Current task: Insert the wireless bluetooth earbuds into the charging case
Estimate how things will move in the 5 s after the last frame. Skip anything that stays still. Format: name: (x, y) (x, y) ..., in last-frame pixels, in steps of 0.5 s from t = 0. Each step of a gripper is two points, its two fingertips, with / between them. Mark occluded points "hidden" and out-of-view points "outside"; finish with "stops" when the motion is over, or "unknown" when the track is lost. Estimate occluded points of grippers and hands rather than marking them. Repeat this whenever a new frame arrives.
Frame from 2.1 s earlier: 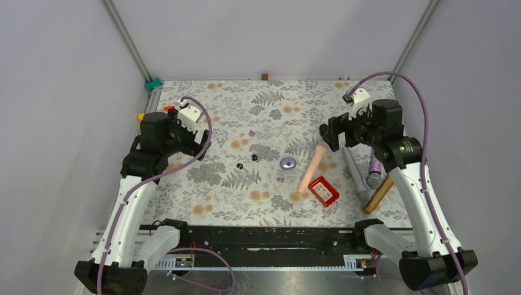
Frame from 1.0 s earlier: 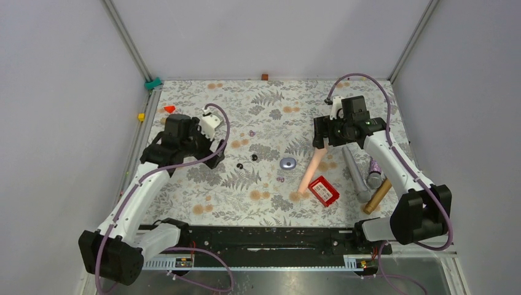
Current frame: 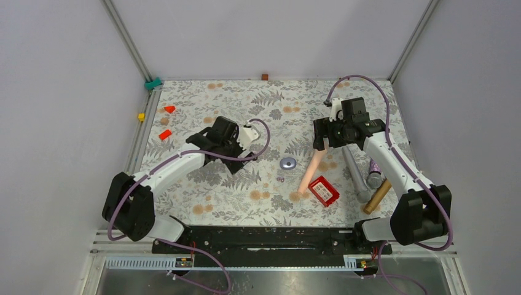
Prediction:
robot's left gripper: (228, 148)/(241, 167) (257, 139)/(270, 157) (279, 153)/(290, 172) (274, 149)/(284, 168) (273, 140)/(284, 159) (283, 150)/(289, 171) (291, 148)/(292, 167) (292, 156)/(291, 169) (292, 156)/(292, 168) (289, 142)/(291, 156) (292, 140)/(294, 154)
robot's right gripper: (314, 146)/(333, 141) (318, 144)/(338, 138) (333, 135)/(355, 131) (335, 134)/(358, 131) (336, 133)/(358, 131) (336, 134)/(358, 132) (337, 134)/(359, 132) (337, 134)/(359, 133) (336, 134)/(358, 133) (323, 134)/(341, 135) (296, 139)/(307, 140)

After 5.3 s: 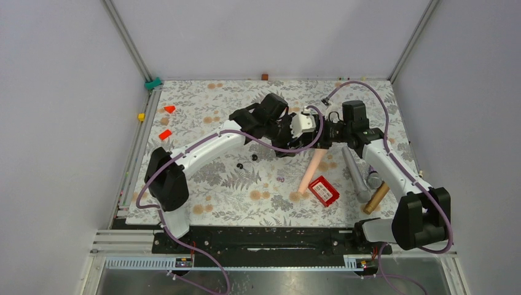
lavender earbud charging case: hidden hidden hidden hidden (292, 145) (272, 148) (269, 155) (267, 157) (267, 160) stops
robot's left gripper: (292, 140)/(295, 154) (292, 140)/(295, 154) (292, 139)/(295, 154) (291, 136)/(296, 158) (259, 124)/(265, 147) (262, 154)/(259, 175) (269, 160)/(266, 174) (269, 162)/(268, 169) (269, 163)/(267, 172) stops
robot's right gripper: (294, 144)/(303, 145) (292, 143)/(297, 145) (294, 143)/(298, 145) (295, 143)/(297, 144) (295, 143)/(298, 142) (273, 154)/(274, 148) (271, 160)/(273, 154) (268, 159)/(269, 154) (267, 162)/(268, 157) (268, 164)/(269, 159) (270, 165)/(273, 154)

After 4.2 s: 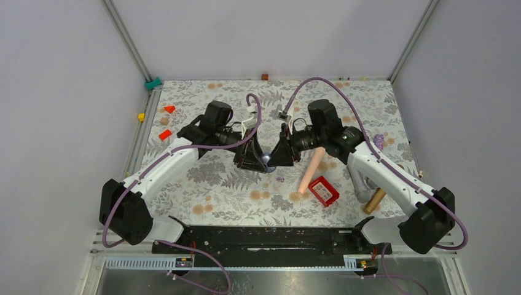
lavender earbud charging case: (267, 162) (267, 163) (265, 161) (255, 155) (242, 152) (228, 149) (223, 148) stops
robot's left gripper: (269, 165)/(268, 171) (269, 167)/(268, 171) (266, 168)/(265, 173) (244, 148)/(243, 153) (223, 152)/(223, 157) stops
robot's right gripper: (268, 163)/(269, 158) (268, 165)/(270, 159) (275, 160)/(281, 146) (276, 147)/(285, 131) (266, 145)/(277, 139) (279, 165)/(285, 160) (278, 175)/(282, 168) (280, 178)/(282, 172) (279, 180)/(282, 174) stops

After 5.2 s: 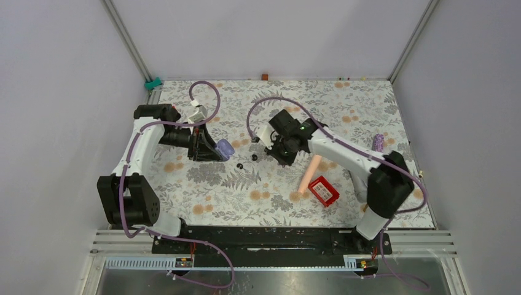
lavender earbud charging case: (224, 148) (238, 146) (250, 145) (251, 152) (247, 158) (244, 158) (243, 155) (243, 154) (243, 156) (245, 158) (246, 159)
small purple earbud: hidden hidden (280, 145) (274, 153) (270, 158) (268, 165) (264, 165) (261, 164) (260, 165) (257, 166) (255, 168)
robot's left gripper: (224, 154)/(223, 158) (236, 150)/(237, 155) (250, 150)/(251, 155) (249, 157)/(248, 163) (246, 162)/(245, 168) (243, 160)/(242, 166) (243, 157)/(242, 163) (242, 157)/(242, 163) (243, 159)/(242, 165) stops
robot's right gripper: (281, 163)/(282, 163) (289, 136)/(289, 135) (287, 145)/(287, 144) (276, 153)/(276, 152) (274, 158)/(274, 158) (272, 166)/(272, 165) (265, 162)/(265, 161) (263, 160)/(263, 160) (262, 161)/(262, 161) (261, 164)/(261, 164) (258, 167)/(258, 167)

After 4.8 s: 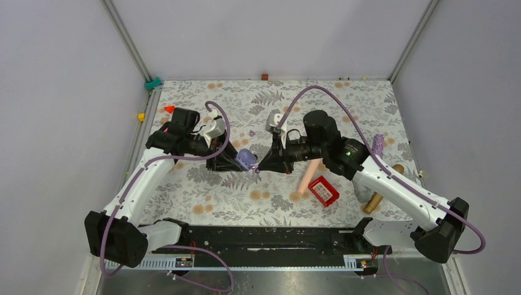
lavender earbud charging case: (246, 159) (247, 160) (248, 161) (248, 161) (248, 161) (248, 162) (248, 163) (248, 163) (249, 163) (242, 156) (230, 147)
small purple earbud: (255, 168) (255, 168) (254, 167) (253, 166) (253, 167) hidden hidden hidden (252, 168) (244, 161) (233, 152)
robot's left gripper: (245, 162)/(244, 168) (246, 163)/(244, 168) (247, 164)/(246, 169) (248, 165)/(247, 171) (249, 165)/(247, 171) (249, 166)/(247, 172) (249, 166)/(247, 172) (249, 167)/(247, 172) (249, 166)/(247, 172) (244, 161)/(243, 167) (231, 150)/(231, 156)
robot's right gripper: (258, 167)/(258, 166) (258, 166)/(258, 166) (258, 166)/(258, 165) (257, 165)/(257, 165) (256, 166)/(256, 165) (255, 167)/(255, 166) (255, 167)/(255, 167) (254, 169)/(255, 166) (254, 173)/(256, 167) (267, 177)/(268, 159) (272, 139)/(283, 126)

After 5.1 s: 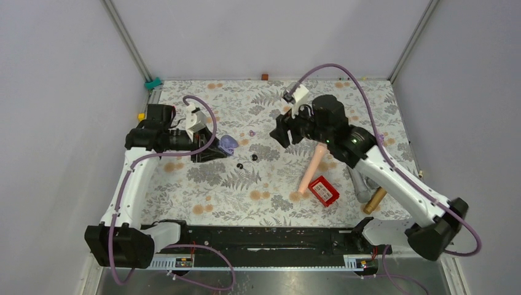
lavender earbud charging case: (227, 145) (213, 150) (212, 154) stops
small purple earbud: (230, 150) (215, 155) (213, 159) stops
small purple earbud: (252, 133) (252, 133) (252, 133) (252, 133) (252, 134) (252, 134) (263, 149) (276, 155) (277, 159) stops
robot's left gripper: (227, 148)/(227, 154) (214, 151)/(215, 157) (211, 157)/(212, 163) stops
robot's right gripper: (271, 133)/(282, 122) (259, 117)/(271, 112) (249, 124)/(260, 120) (247, 128)/(256, 126) (248, 133)/(256, 132) (249, 134)/(254, 134) (263, 150)/(268, 149) (275, 154)/(281, 153) (272, 156)/(281, 155) (282, 151)/(288, 151) (280, 155)/(284, 155)

